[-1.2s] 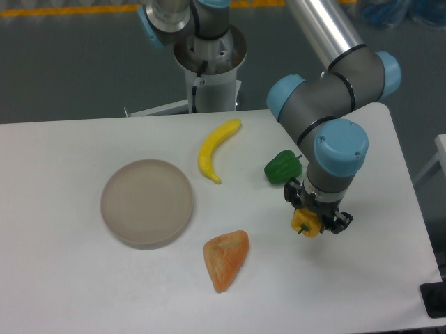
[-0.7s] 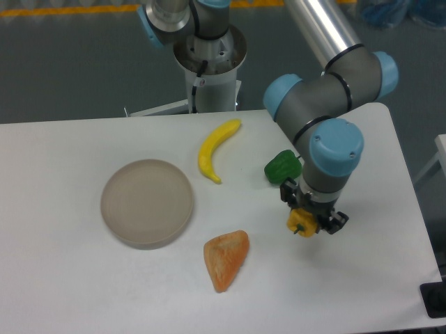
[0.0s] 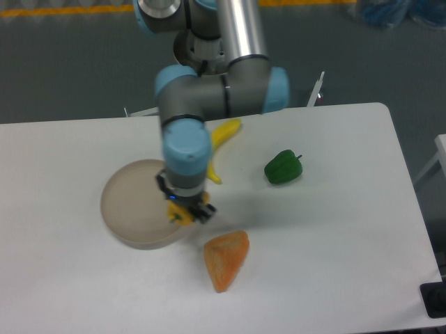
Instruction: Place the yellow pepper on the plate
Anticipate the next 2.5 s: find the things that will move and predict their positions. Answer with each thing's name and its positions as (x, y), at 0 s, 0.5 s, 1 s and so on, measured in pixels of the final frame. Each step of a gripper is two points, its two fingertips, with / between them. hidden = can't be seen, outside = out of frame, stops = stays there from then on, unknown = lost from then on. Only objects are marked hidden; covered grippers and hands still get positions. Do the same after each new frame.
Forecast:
yellow bell pepper: (186, 209) (149, 205) (146, 218) (151, 218) stops
gripper: (188, 212)/(184, 209) (150, 204)/(146, 201) (157, 217)/(129, 195) (217, 221)/(182, 203) (342, 238)/(307, 214) (371, 226)/(339, 200)

